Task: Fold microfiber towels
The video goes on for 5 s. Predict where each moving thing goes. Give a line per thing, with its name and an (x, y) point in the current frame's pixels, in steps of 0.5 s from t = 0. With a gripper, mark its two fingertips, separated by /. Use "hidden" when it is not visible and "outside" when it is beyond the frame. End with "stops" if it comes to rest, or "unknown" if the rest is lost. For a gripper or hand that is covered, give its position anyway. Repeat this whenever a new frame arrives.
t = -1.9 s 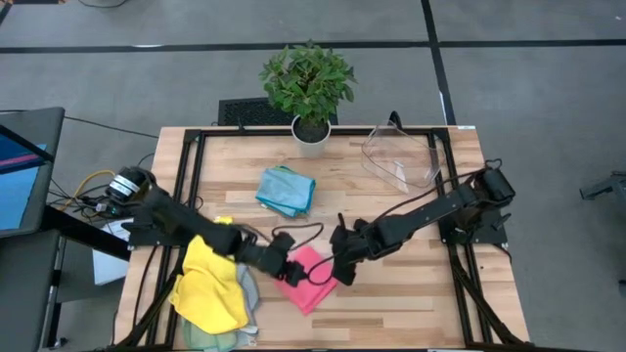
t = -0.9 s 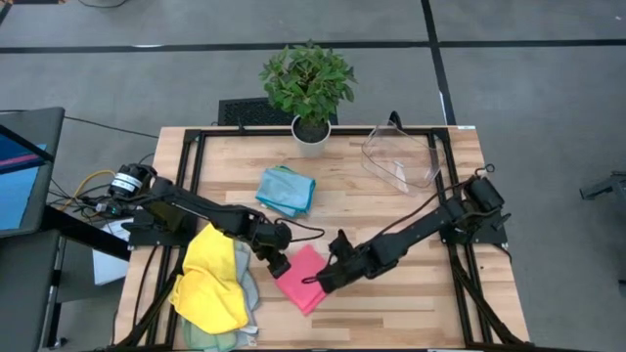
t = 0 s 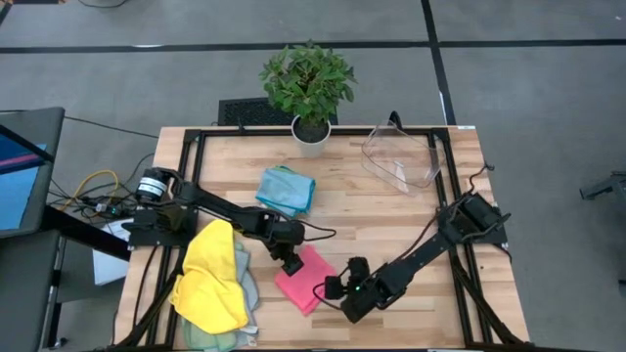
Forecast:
pink towel: (307, 280) (306, 279) (304, 278) (297, 268) (287, 238) (279, 204) (280, 187) (283, 187) stops
robot's left gripper: (290, 263)/(297, 272) (292, 265)/(298, 274) (297, 268)/(297, 268) (292, 263)/(292, 263) (281, 230)/(281, 230) (275, 193)/(275, 193) (275, 175)/(275, 176) (273, 182)/(275, 184) (272, 172)/(277, 175) (254, 171)/(259, 176) (232, 198)/(238, 203)
robot's right gripper: (329, 287)/(346, 287) (316, 277)/(332, 278) (320, 275)/(325, 275) (316, 267)/(317, 267) (301, 243)/(302, 243) (295, 206)/(296, 206) (298, 186)/(299, 186) (298, 187)/(300, 186) (296, 186)/(307, 181) (303, 179)/(315, 171) (293, 186)/(304, 176)

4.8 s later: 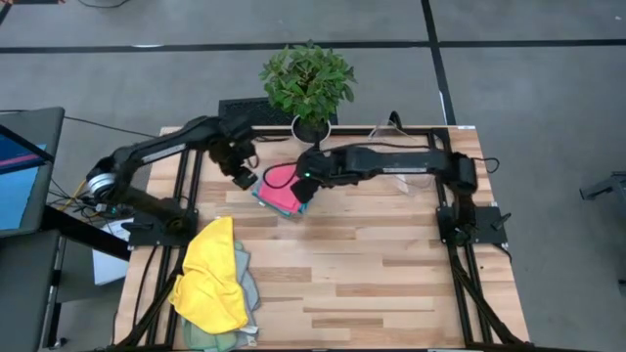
robot's left gripper: (242, 180)/(247, 185) (216, 236)/(221, 240) (226, 301)/(229, 306) (217, 326)/(219, 334) (219, 334)/(221, 345) (222, 324)/(225, 333) (228, 313)/(231, 322) (224, 319)/(228, 328) (228, 320)/(231, 330) (233, 320)/(235, 325) (227, 314)/(227, 314)
robot's right gripper: (305, 180)/(317, 171) (300, 216)/(309, 204) (331, 222)/(340, 208) (364, 224)/(374, 209) (366, 224)/(377, 210) (367, 224)/(377, 210) (369, 230)/(379, 216) (370, 229)/(380, 216) (371, 229)/(380, 215) (371, 230)/(380, 216) (359, 229)/(367, 214)

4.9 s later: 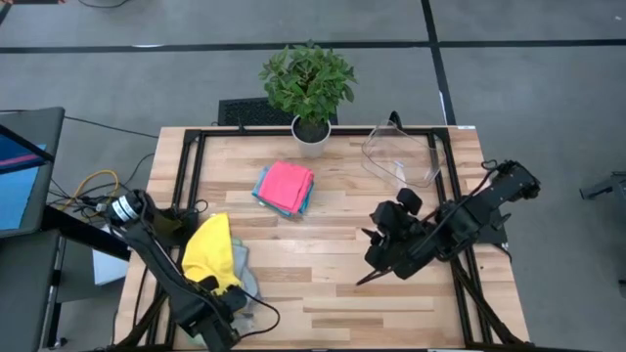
yellow towel: (209, 269) (213, 271) (216, 274) (216, 275) (214, 275) (212, 275) (211, 275) (211, 278) (216, 286) (217, 291) (218, 294)
grey towel: (235, 289) (240, 292) (245, 294) stops
robot's left gripper: (226, 314)/(227, 315) (234, 310)/(235, 312) (239, 304)/(242, 308) (249, 305)/(252, 311) (249, 314)/(255, 325) (253, 309)/(259, 320) (252, 311)/(254, 315) (251, 320)/(251, 320) (246, 342)/(246, 342) outside outside
robot's right gripper: (363, 229)/(371, 215) (334, 246)/(338, 231) (316, 257)/(318, 243) (318, 257)/(320, 243) (321, 258)/(323, 245) (323, 261)/(326, 247) (323, 260)/(326, 247) (315, 253)/(317, 239) (290, 258)/(288, 242) (265, 270)/(261, 256) (254, 266)/(249, 253)

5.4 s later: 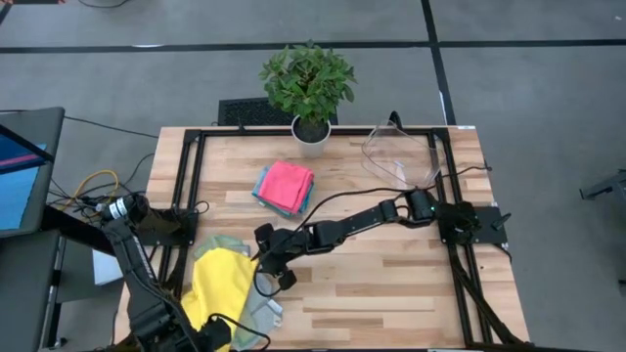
yellow towel: (218, 296) (219, 296) (220, 296) (220, 295) (220, 295) (220, 297) (221, 297) (235, 291) (267, 270) (296, 252) (308, 245)
robot's left gripper: outside outside outside outside outside outside outside (217, 337)/(217, 337) (225, 270)/(225, 271) (239, 233)/(239, 233) (247, 210)/(247, 210)
robot's right gripper: (257, 272)/(252, 260) (258, 273)/(252, 260) (259, 279)/(251, 265) (256, 274)/(250, 260) (257, 280)/(250, 266) (255, 278)/(248, 264) (256, 272)/(253, 265) (267, 253)/(267, 253) (317, 234)/(317, 234) (362, 214)/(362, 213) (378, 194)/(378, 194)

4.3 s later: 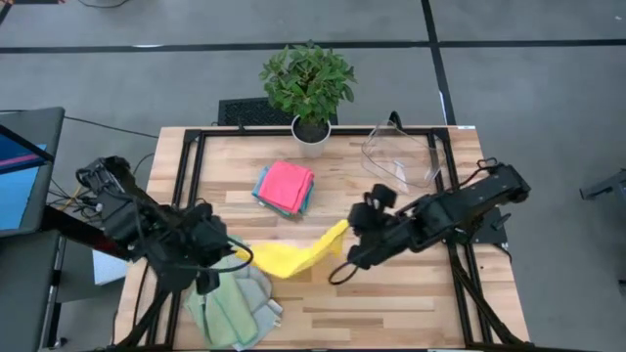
yellow towel: (291, 254) (303, 248) (315, 241) (324, 235) (324, 233) (324, 232) (325, 263) (324, 261) (321, 255) (319, 251) (319, 249)
robot's left gripper: (237, 250)/(237, 250) (245, 214)/(245, 214) (246, 209)/(246, 210) (256, 259)/(256, 259) (254, 214)/(254, 214) (254, 253)/(254, 253) (255, 301)/(255, 301) (261, 296)/(261, 297) (264, 273)/(264, 274) (262, 264)/(262, 264) (269, 254)/(269, 254)
robot's right gripper: (347, 220)/(347, 220) (371, 205)/(371, 204) (386, 197)/(386, 197) (392, 229)/(392, 229) (388, 193)/(389, 193) (386, 243)/(386, 242) (392, 289)/(393, 289) (389, 269)/(389, 269) (383, 236)/(383, 236) (376, 217)/(376, 217) (373, 225)/(373, 224)

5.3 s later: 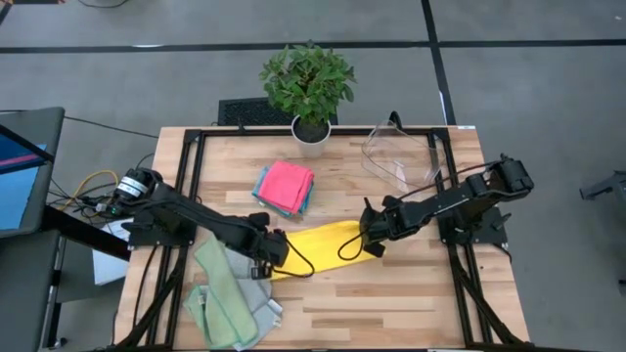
robot's left gripper: (269, 248)/(269, 248) (266, 240)/(267, 249) (255, 237)/(259, 252) (276, 259)/(284, 272) (270, 277)/(282, 286) (261, 276)/(273, 282) (268, 271)/(281, 276) (271, 271)/(279, 274) (273, 272)/(276, 273) (272, 274)/(272, 274) (264, 270)/(274, 274)
robot's right gripper: (373, 226)/(374, 224) (370, 228)/(374, 220) (366, 223)/(372, 212) (360, 244)/(364, 234) (367, 245)/(372, 237) (371, 241)/(375, 234) stops

